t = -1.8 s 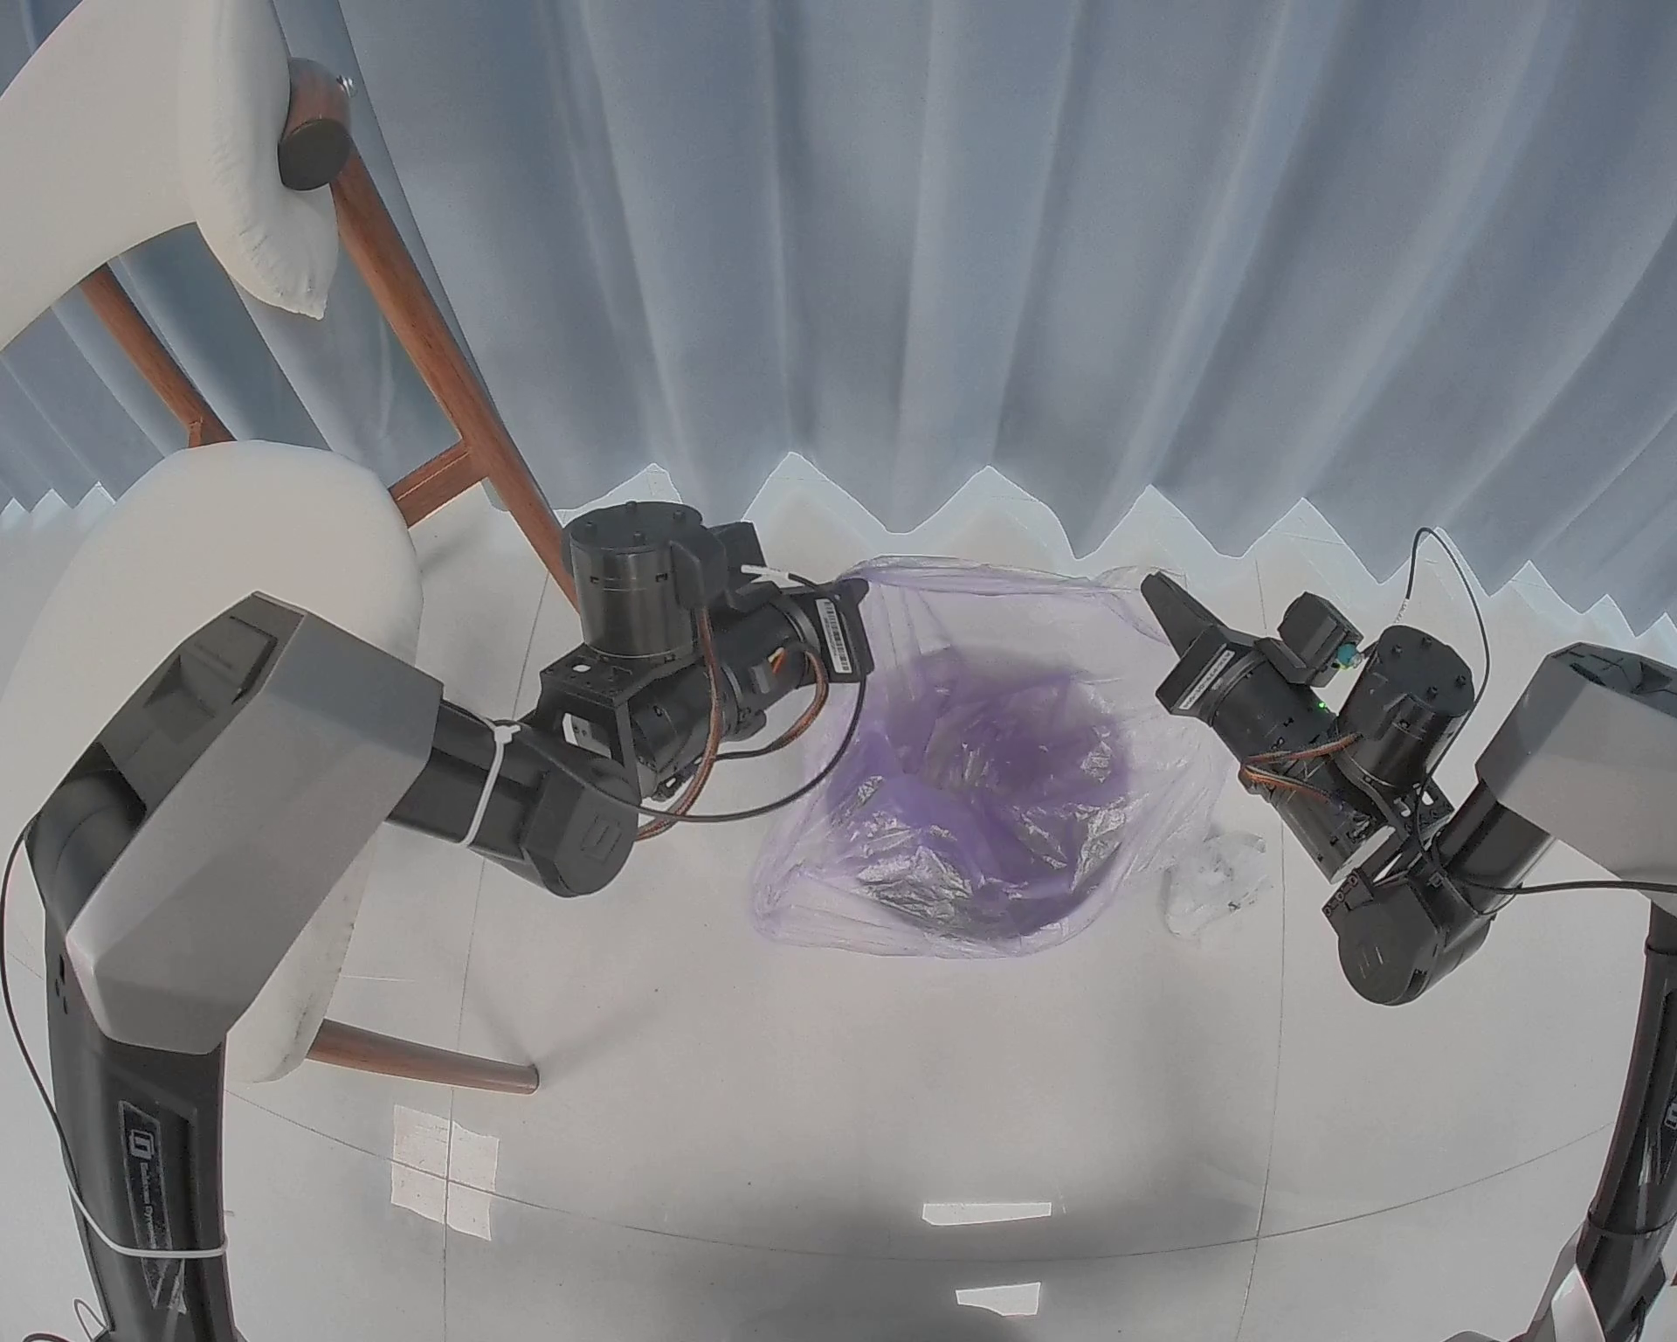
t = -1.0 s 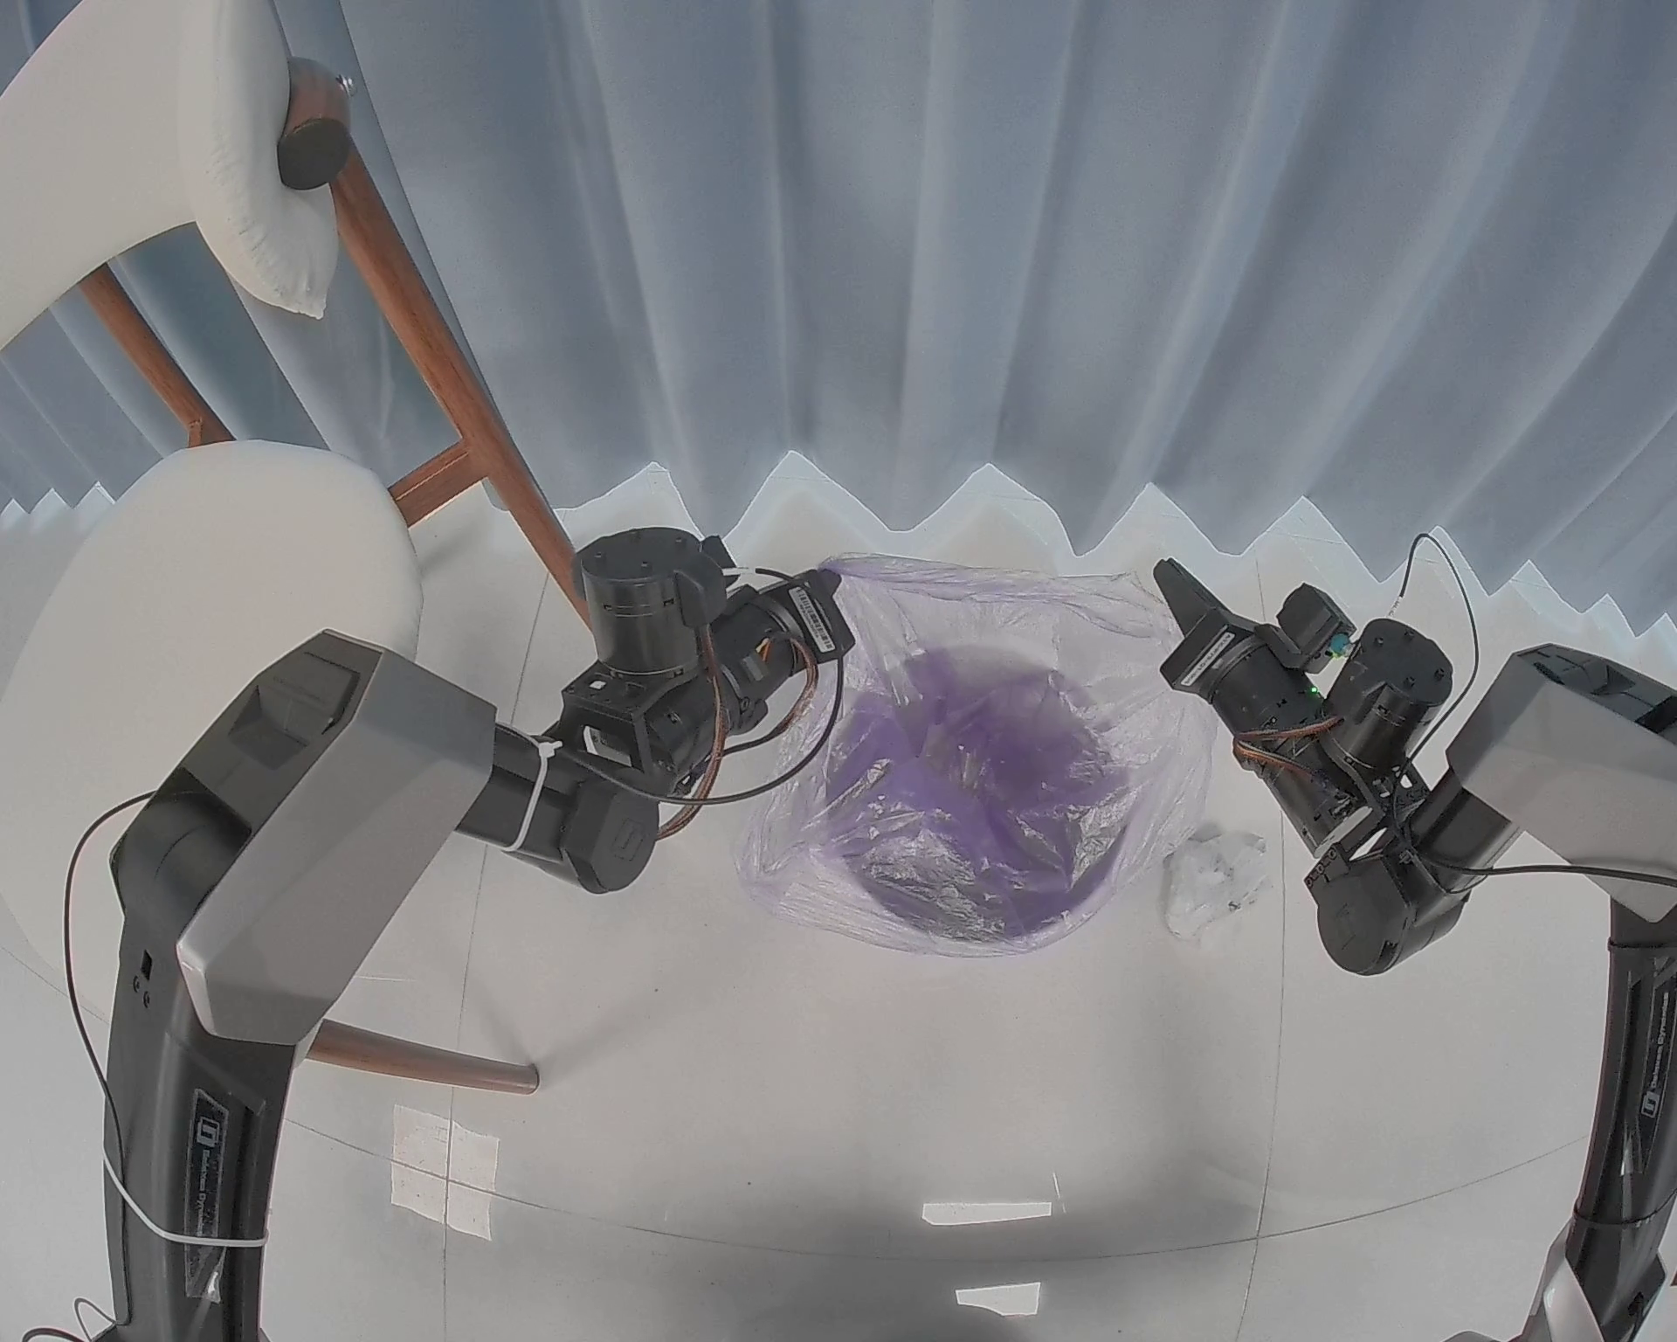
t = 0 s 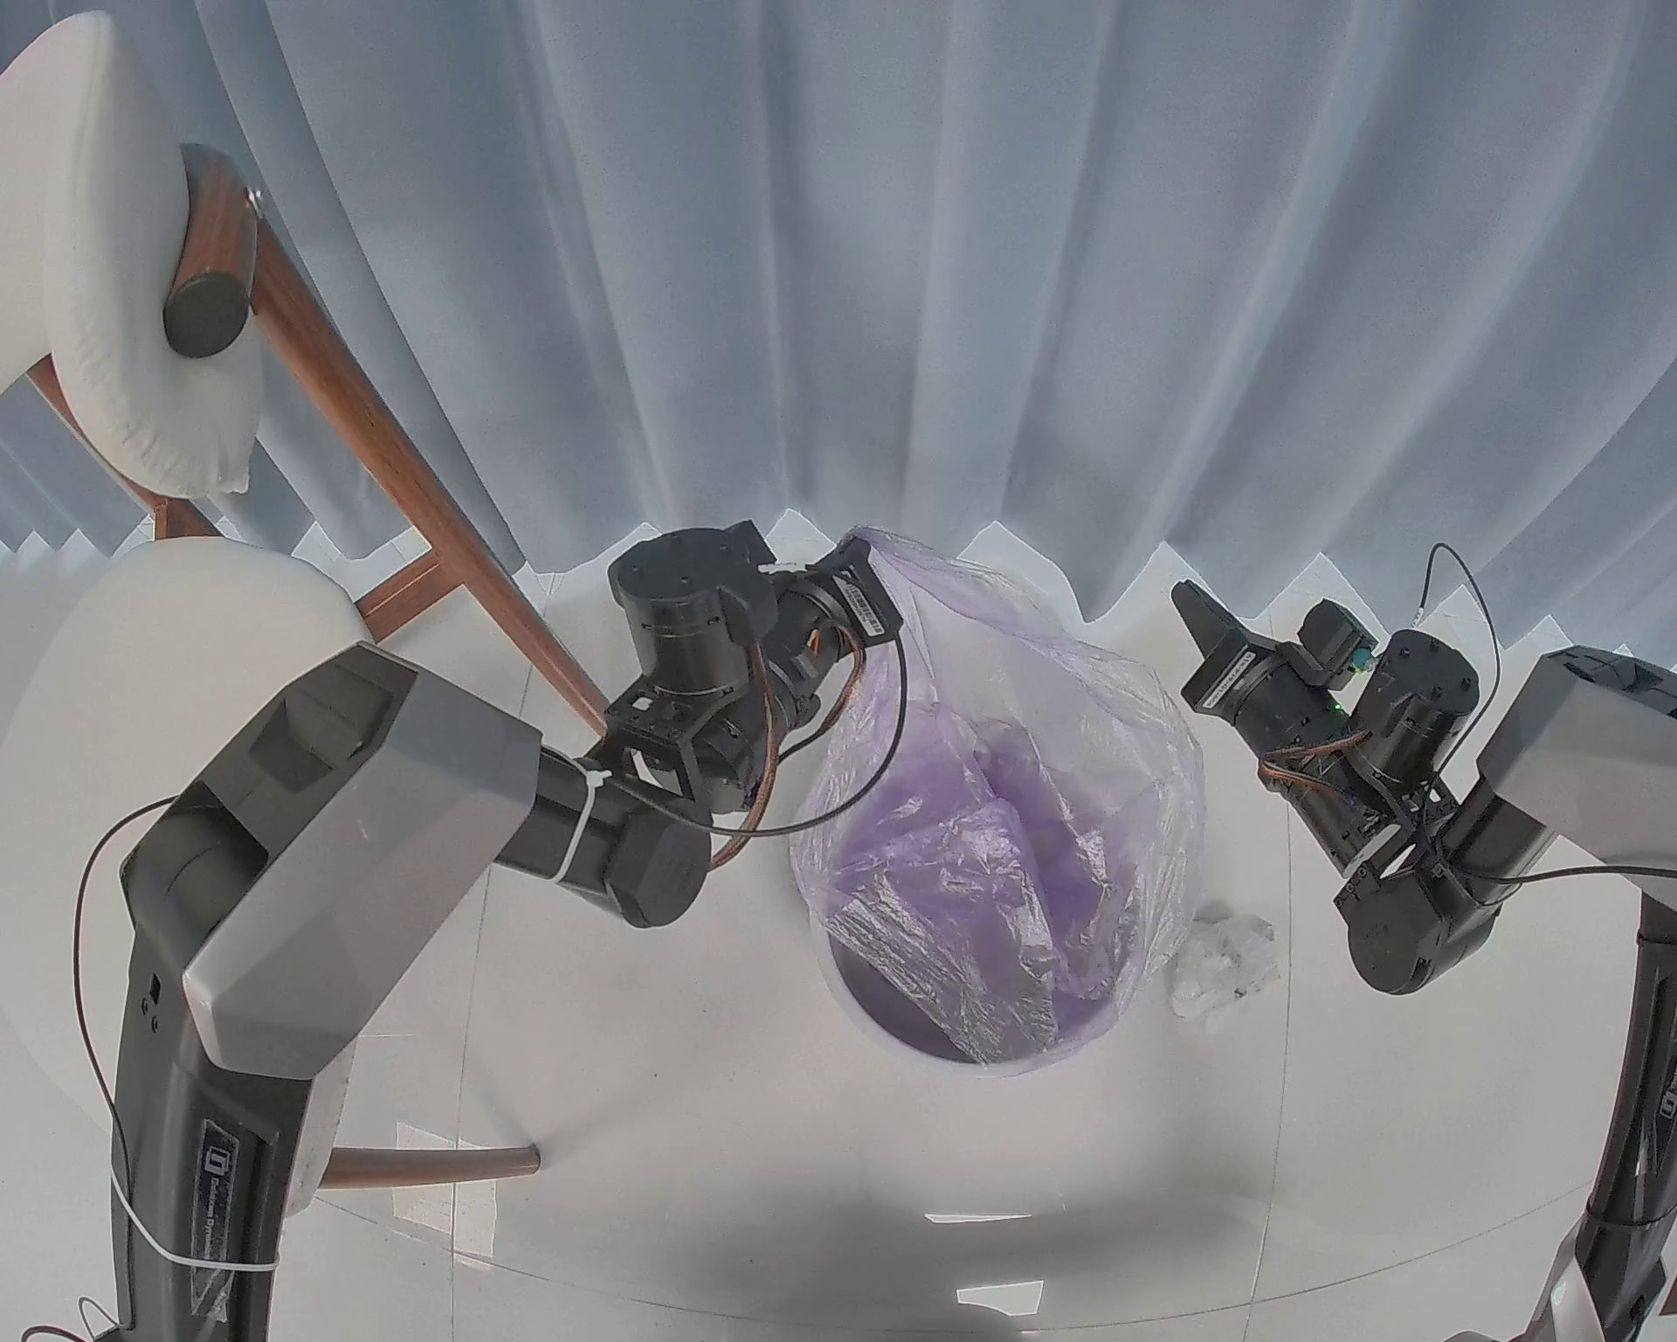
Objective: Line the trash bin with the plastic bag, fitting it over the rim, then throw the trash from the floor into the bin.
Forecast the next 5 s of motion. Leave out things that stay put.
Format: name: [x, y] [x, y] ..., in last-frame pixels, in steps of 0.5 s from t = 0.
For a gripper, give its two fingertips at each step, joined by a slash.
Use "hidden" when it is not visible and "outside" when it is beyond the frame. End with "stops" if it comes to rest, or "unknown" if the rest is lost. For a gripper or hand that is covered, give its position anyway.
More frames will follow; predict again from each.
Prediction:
purple plastic bag: [996, 813] [988, 915] [983, 896] [969, 904] [969, 907] [962, 904] [954, 802] [949, 768] stops
crumpled white paper: [1221, 965] [1221, 975] [1221, 975] [1221, 975] [1221, 975] [1221, 975] [1216, 904] [1213, 881] stops
robot's left gripper: [855, 546]/[861, 544] [842, 723]/[848, 721] [754, 698]/[859, 666] [686, 741]/[811, 704] [687, 760]/[818, 740] [697, 668]/[803, 626] [641, 671]/[704, 622] [539, 560]/[572, 499] [482, 522]/[507, 459] [492, 545]/[525, 488] [501, 570]/[540, 522]
robot's right gripper: [1181, 597]/[1186, 598] [1183, 605]/[1188, 607] [1181, 618]/[1186, 619] [1180, 633]/[1185, 633] [1183, 629]/[1188, 629] [1208, 635]/[1213, 636] [1186, 649]/[1191, 649] [1158, 636]/[1163, 634] [1161, 704]/[1215, 660] [1112, 714]/[1195, 643] [1110, 654]/[1120, 646]

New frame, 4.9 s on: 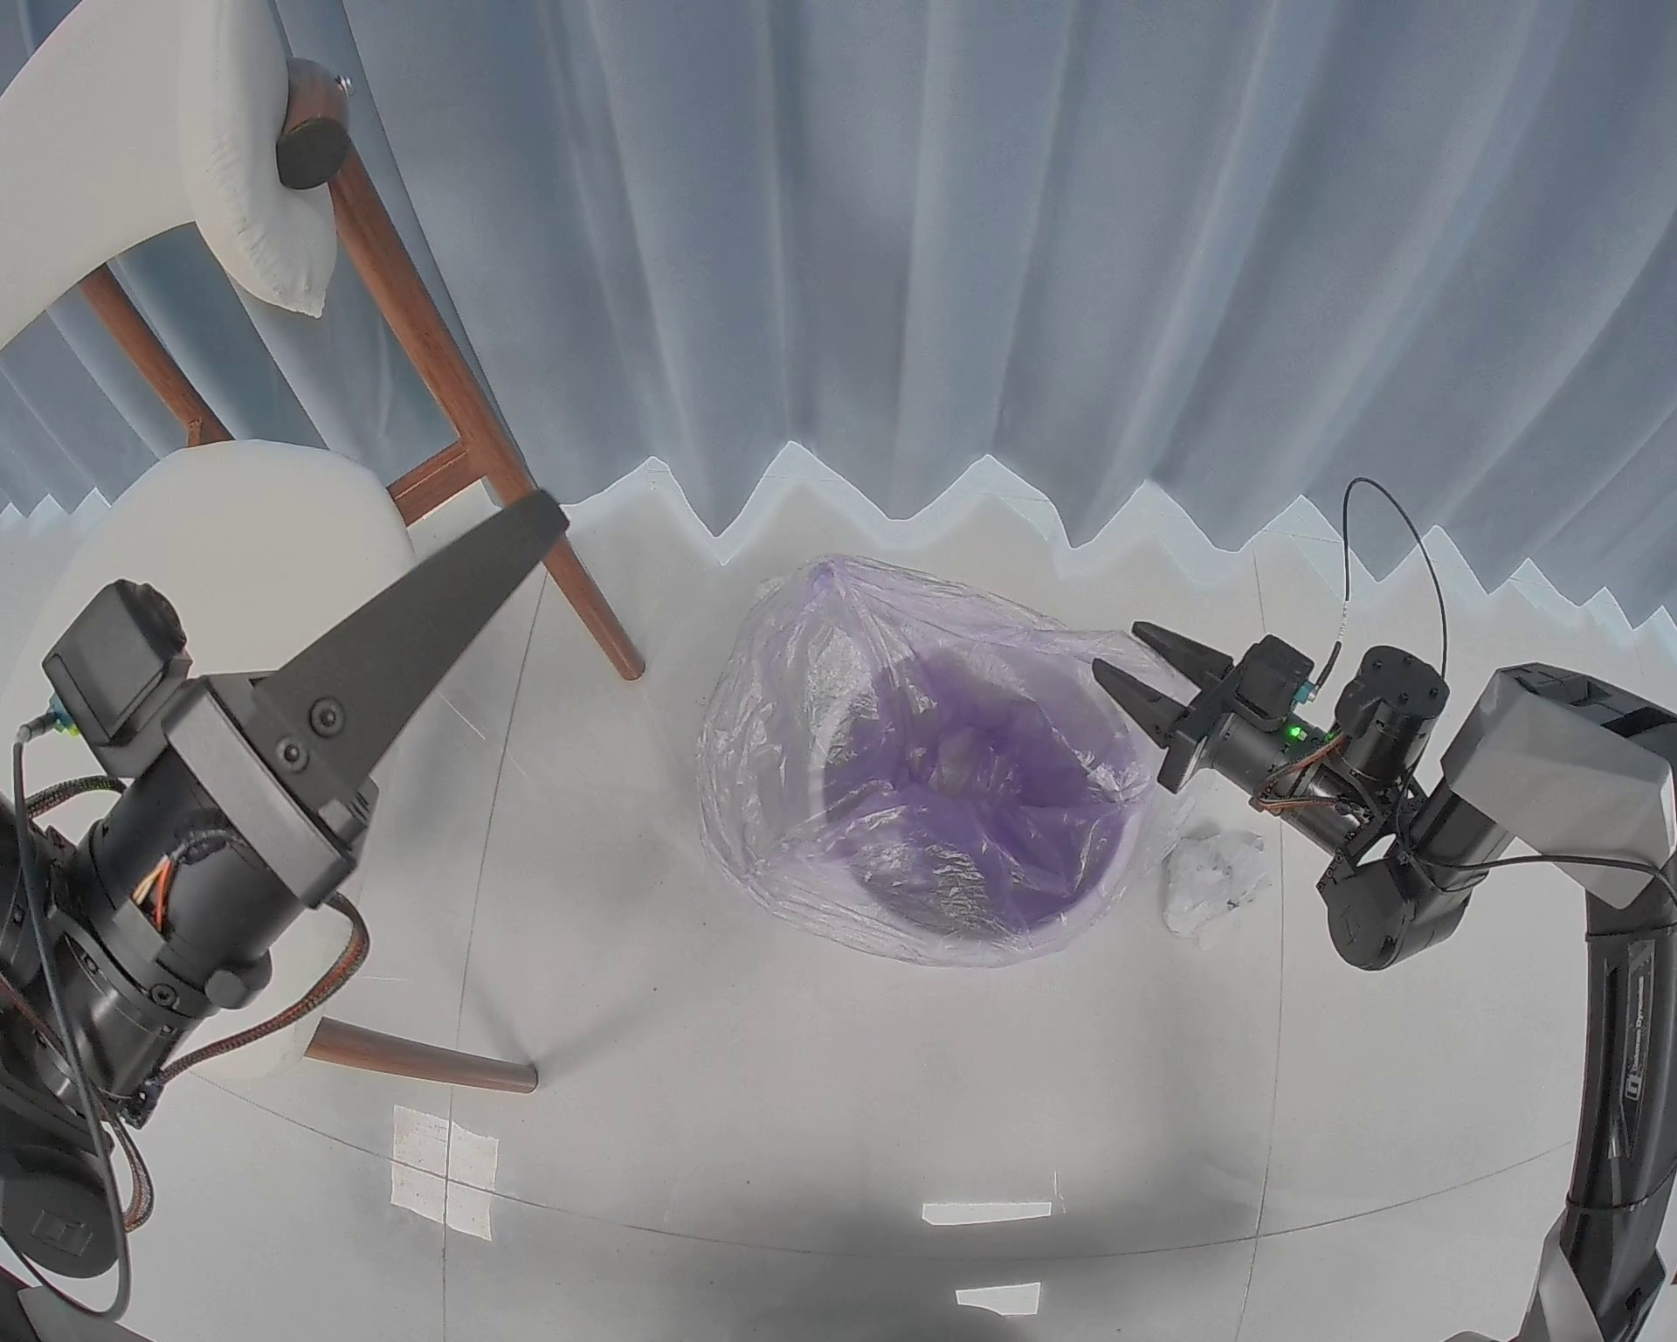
purple plastic bag: [941, 765] [960, 752] [969, 747] [960, 754] stops
robot's left gripper: [500, 566]/[537, 516] [504, 575]/[544, 529] [510, 593]/[553, 554] [528, 618]/[583, 589] [533, 623]/[592, 596] [535, 625]/[593, 598] [594, 691]/[686, 680] [731, 647]/[883, 664] [767, 654]/[898, 673] [796, 652]/[808, 653] [778, 642]/[782, 639]
robot's right gripper: [1102, 669]/[1137, 639] [1139, 599]/[1143, 598] [1150, 584]/[1153, 585] [1128, 661]/[1131, 663] [1110, 700]/[1124, 703] [1129, 680]/[1173, 700] [1283, 613]/[1313, 655] [1452, 332]/[1461, 402] [1624, 148]/[1588, 240] [1648, 132]/[1602, 223] [1652, 130]/[1603, 221]

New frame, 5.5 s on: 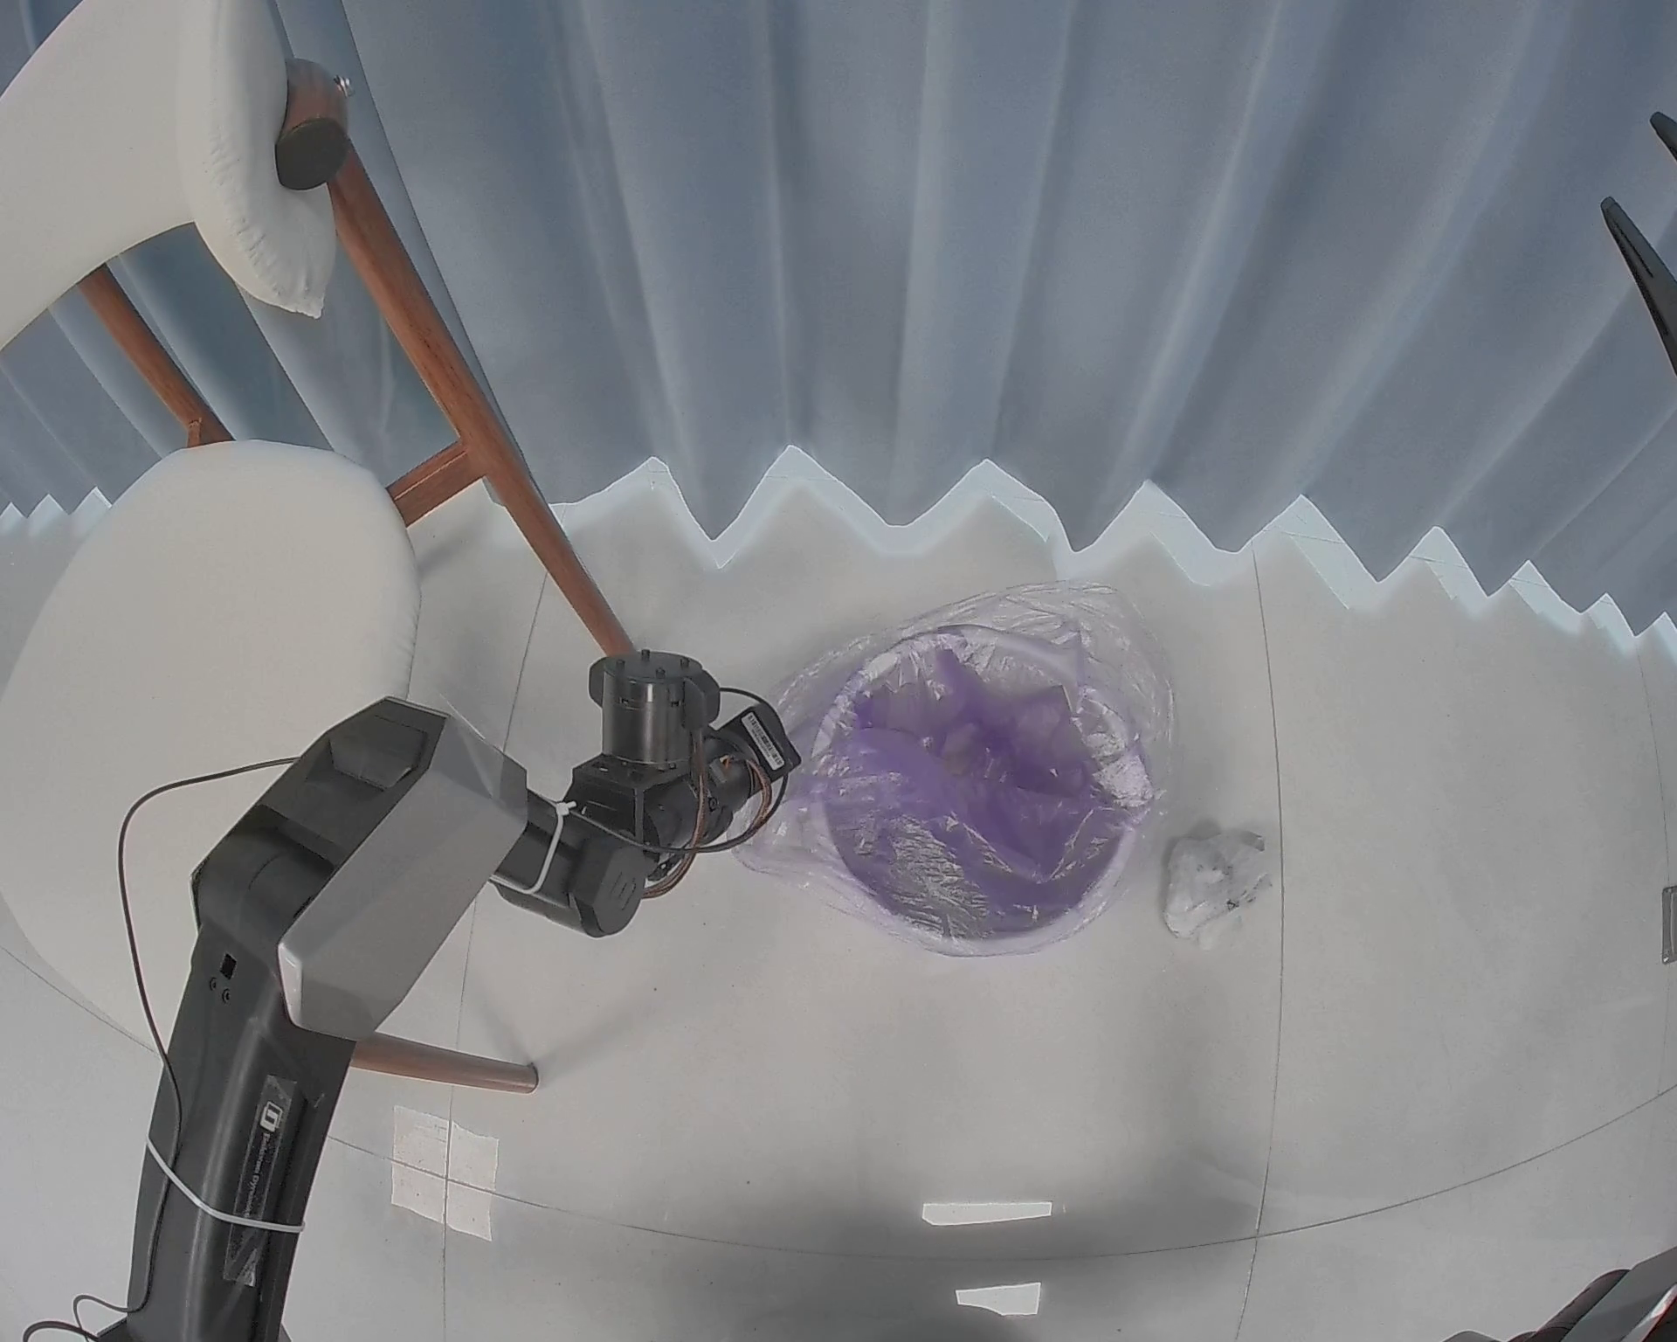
robot's left gripper: [772, 737]/[776, 734] [757, 759]/[778, 742] [676, 804]/[747, 723] [708, 896]/[796, 809] [755, 929]/[849, 880] [758, 976]/[842, 918] [793, 934]/[867, 865] [811, 933]/[881, 869] [817, 929]/[887, 864] [845, 907]/[848, 904] [811, 986]/[815, 984]
robot's right gripper: [1659, 126]/[1610, 216] [1659, 129]/[1609, 219] [1668, 123]/[1617, 212] [1594, 214]/[1560, 323] [1549, 226]/[1539, 342] [1526, 234]/[1520, 350] [1527, 225]/[1515, 344] [1529, 229]/[1516, 348] [1526, 233]/[1513, 352] [1517, 245]/[1504, 363] [1512, 252]/[1500, 370]

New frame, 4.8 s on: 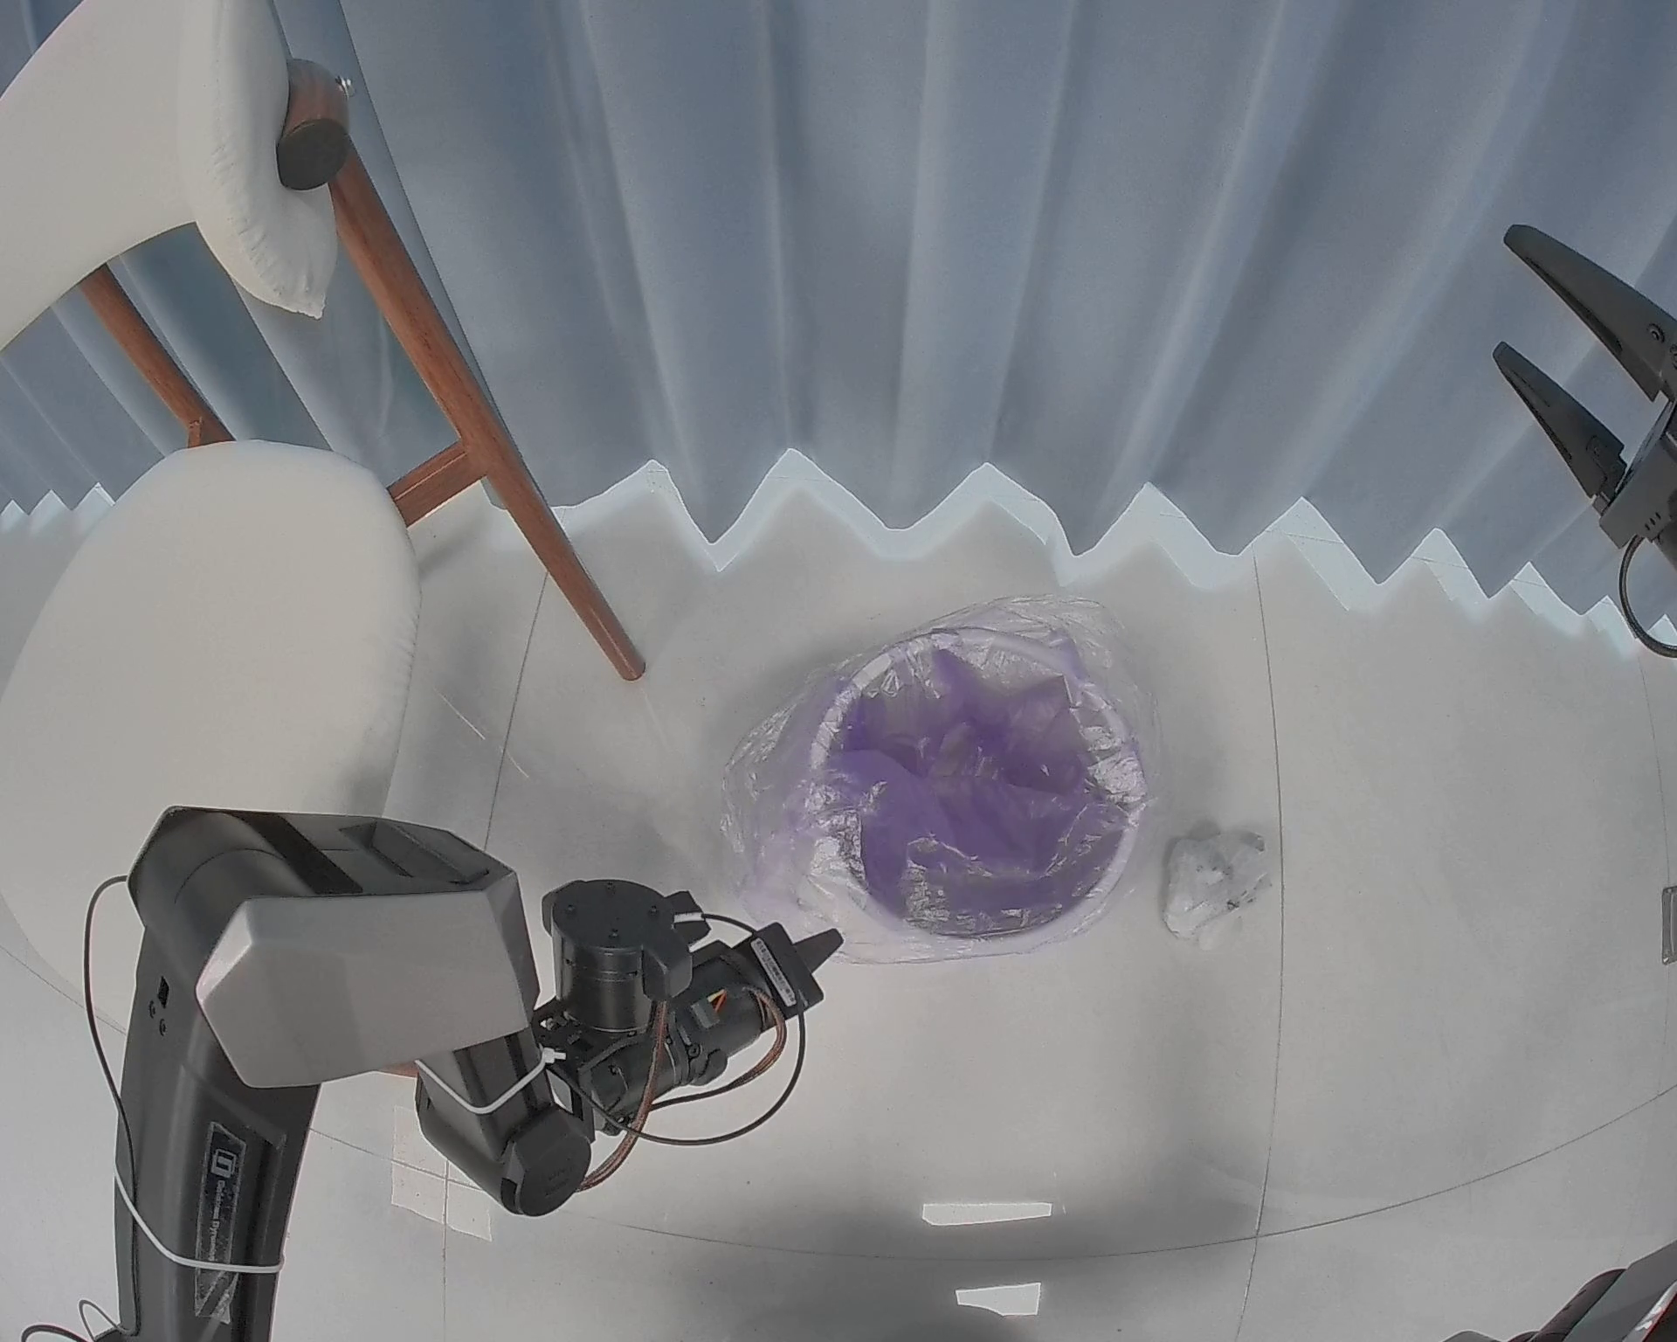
purple plastic bag: [946, 784] [942, 810] [938, 813] [935, 813] [935, 813] [929, 813] [867, 815] [773, 820] [726, 828] stops
crumpled white paper: [1213, 881] [1213, 881] [1213, 881] [1213, 881] [1213, 881] [1210, 879] [1165, 885] [1095, 896] [1056, 905] stops
robot's left gripper: [830, 940]/[834, 937] [805, 1006]/[809, 1004] [799, 1000]/[805, 998] [778, 996]/[869, 962] [731, 796]/[816, 763] [580, 528]/[580, 422] [503, 480]/[463, 362] [482, 469]/[435, 349] [479, 460]/[433, 332] [486, 471]/[440, 346] [474, 467]/[428, 346]
robot's right gripper: [1515, 247]/[1503, 365] [1502, 264]/[1491, 378] [1482, 291]/[1477, 399] [1470, 305]/[1465, 412] [1372, 445]/[1404, 518] [1266, 724]/[1353, 744] [1241, 821]/[1326, 834] [1160, 851]/[1250, 858] [1082, 842]/[1176, 844] [1061, 829]/[1155, 833] [1042, 861]/[1133, 864]

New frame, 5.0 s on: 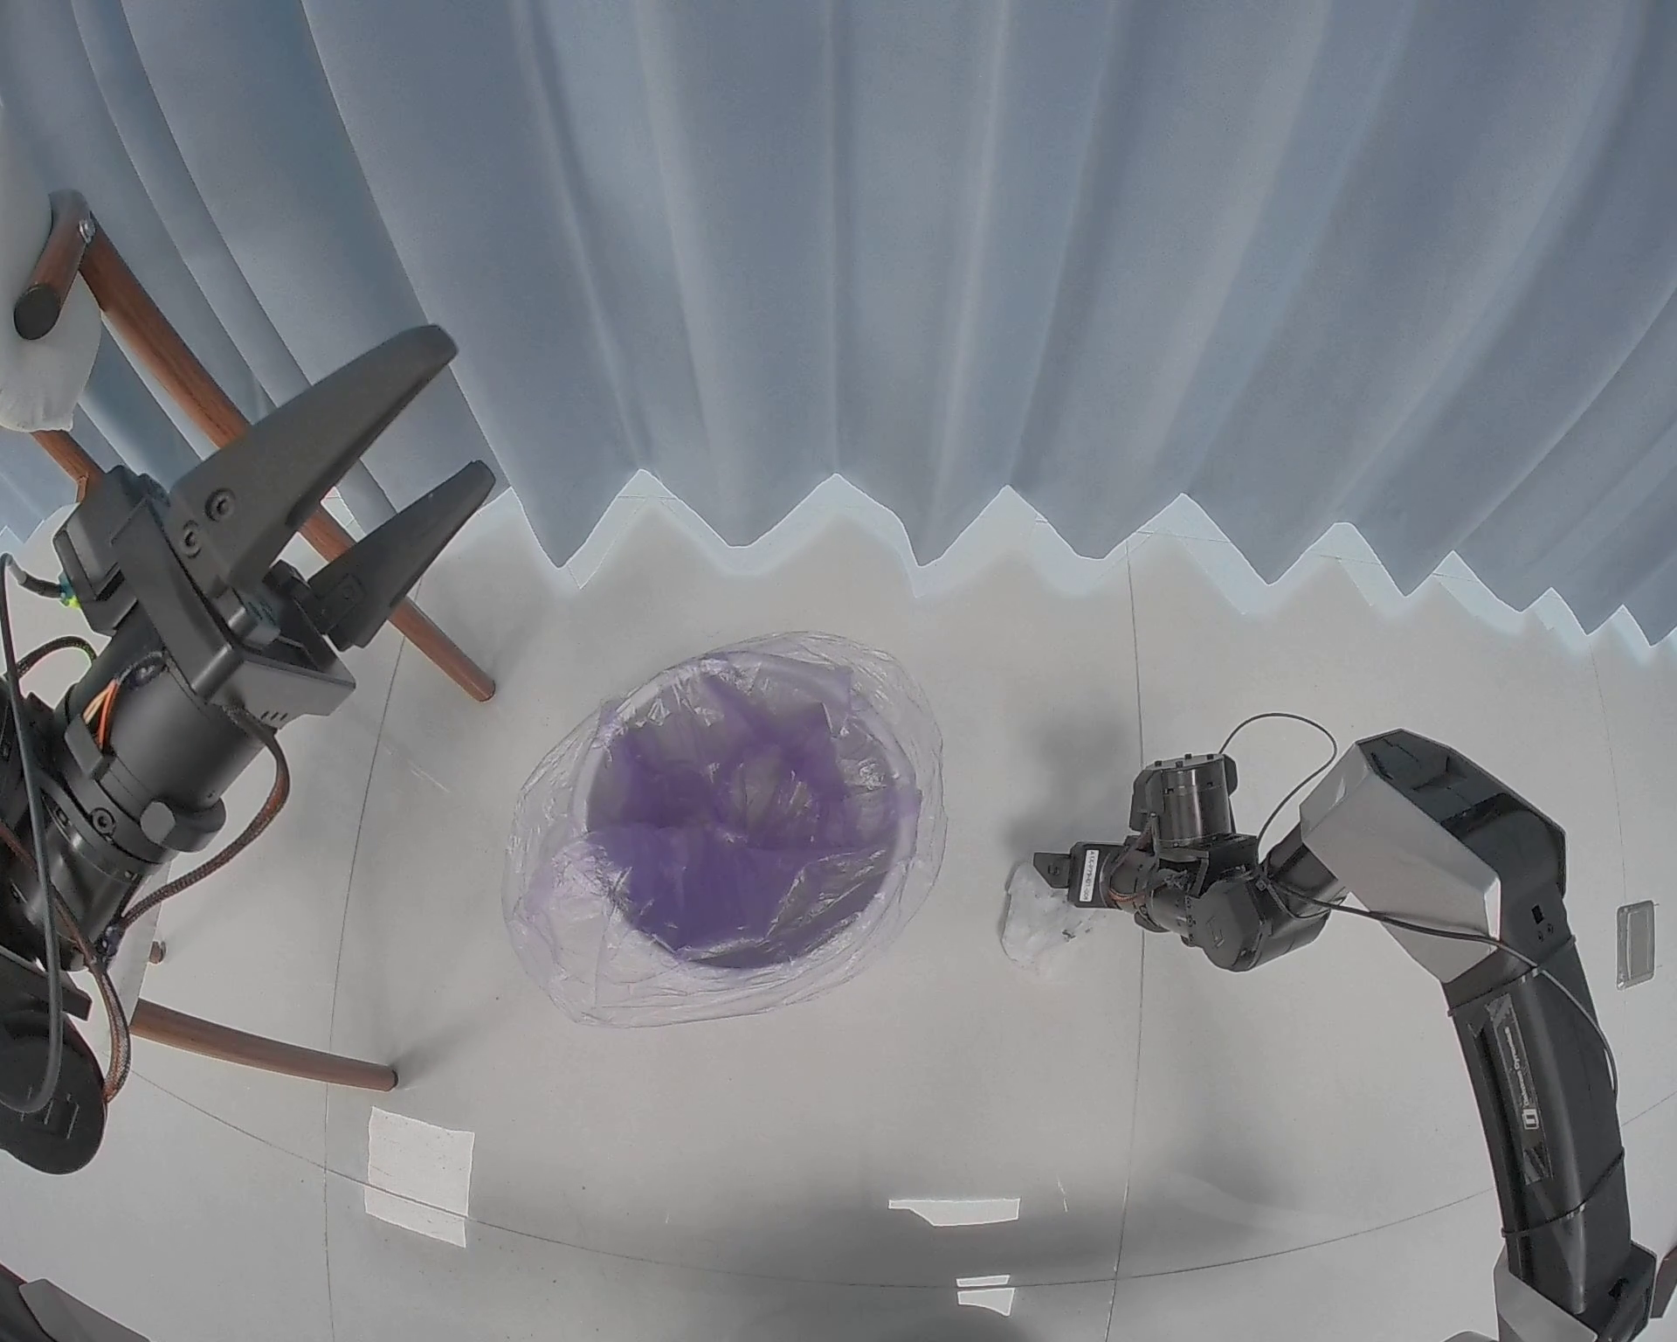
crumpled white paper: [1056, 912] [1061, 920] [1082, 881] [1100, 632] [954, 611] [796, 660] [706, 693] [724, 743] [757, 806] stops
robot's left gripper: [474, 467]/[428, 346] [470, 467]/[427, 345] [467, 462]/[422, 341] [428, 416]/[358, 284] [380, 349]/[290, 193] [439, 363]/[446, 214] [483, 401]/[496, 258] [497, 417]/[511, 277] [492, 411]/[506, 274] [355, 344]/[390, 255] [148, 484]/[175, 439]
robot's right gripper: [1042, 861]/[1133, 864] [1079, 893]/[1091, 893] [1096, 844]/[1105, 845] [1132, 594]/[1143, 595] [974, 554]/[986, 553] [828, 632]/[840, 628] [725, 665]/[736, 661] [662, 679]/[779, 643] [661, 671]/[788, 635] [863, 458]/[998, 458] [1376, 375]/[1452, 415]

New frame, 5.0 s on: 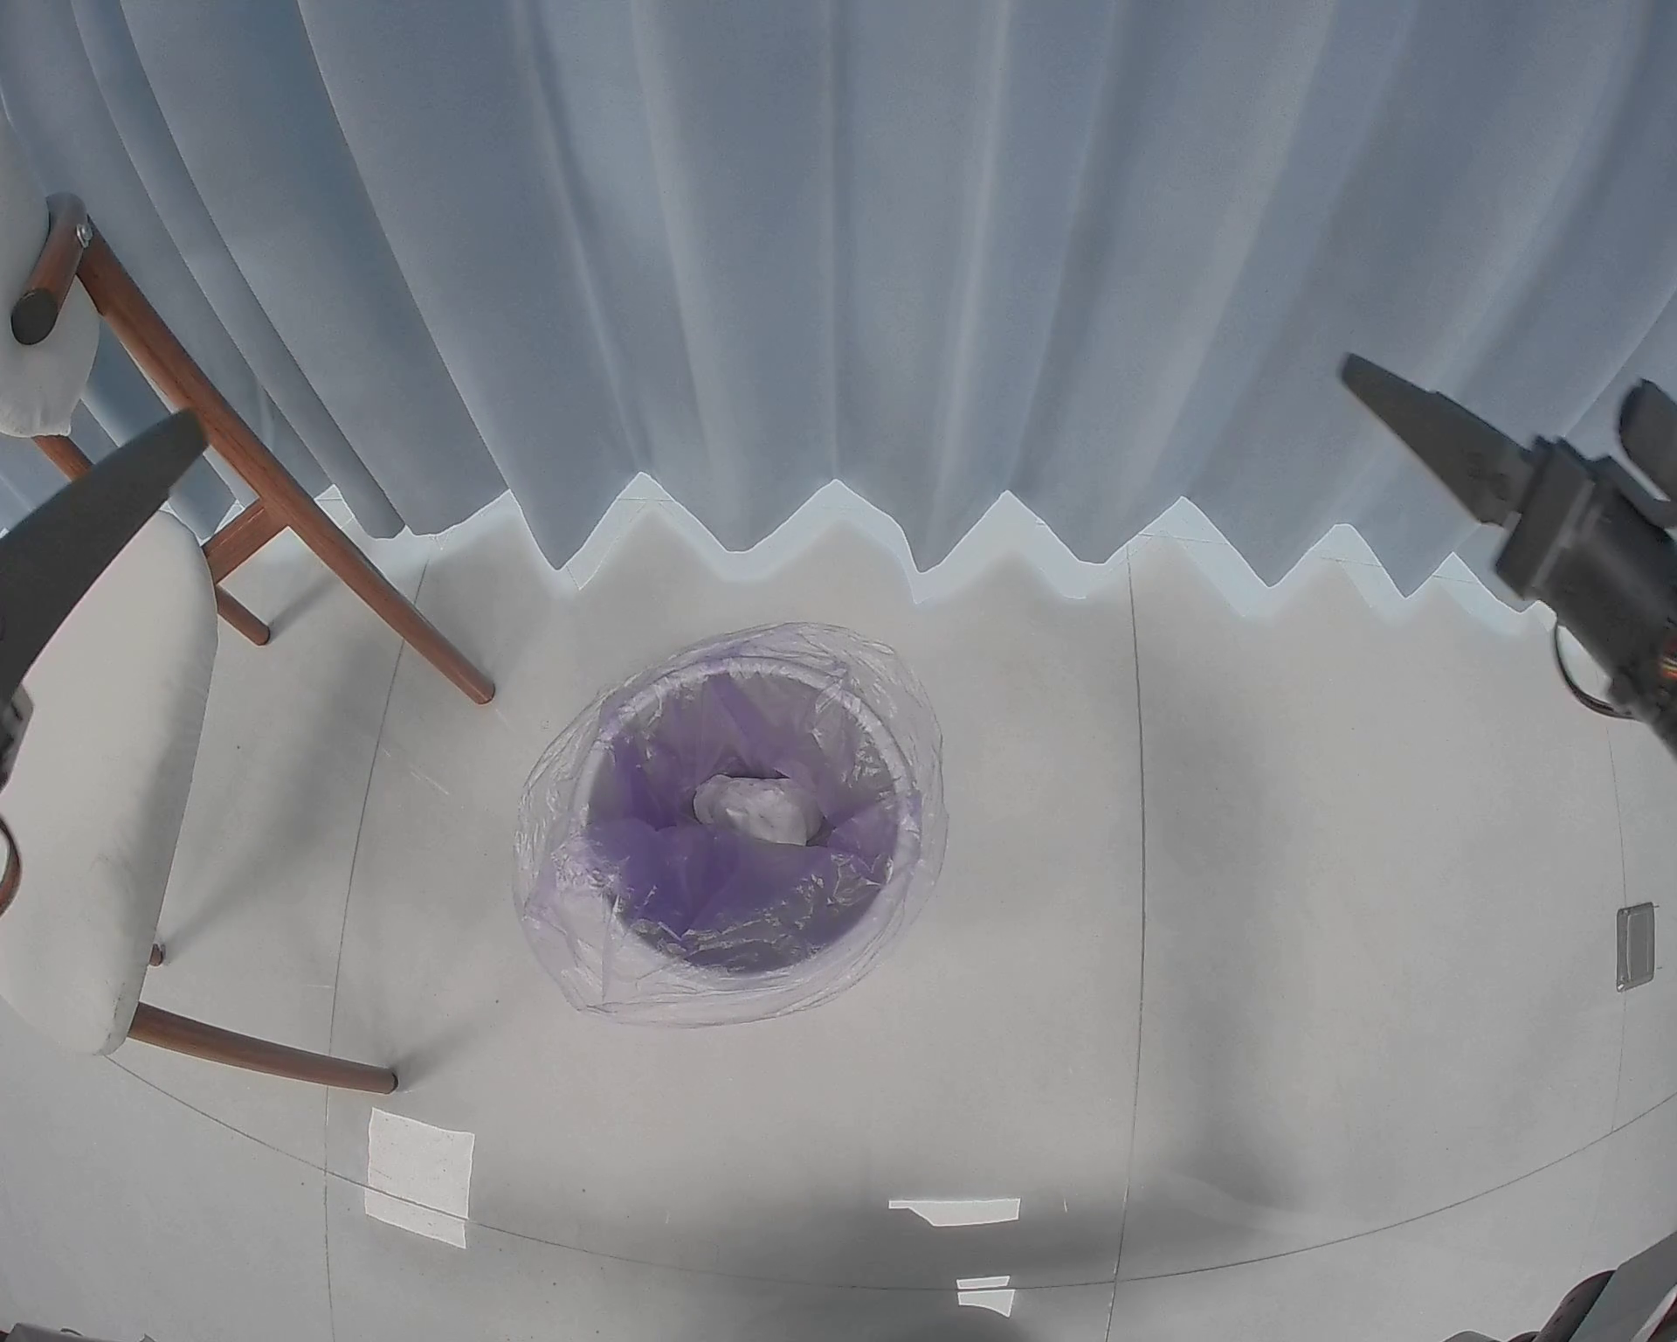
purple plastic bag: [731, 828] [731, 828] [731, 828] [731, 822] [731, 800] [736, 692] [812, 681] [920, 695] [964, 772] [922, 789] [807, 792]
crumpled white paper: [757, 810] [757, 810] [757, 810] [757, 804] [757, 785] [760, 692] [831, 681] [925, 692] [962, 759] [926, 774] [815, 776]
robot's left gripper: [148, 484]/[175, 439] outside/[33, 941] [46, 1111]/[152, 1147] [87, 1133]/[209, 1200] stops
robot's right gripper: [1376, 375]/[1452, 415] outside [1571, 1127]/[1660, 1065] stops

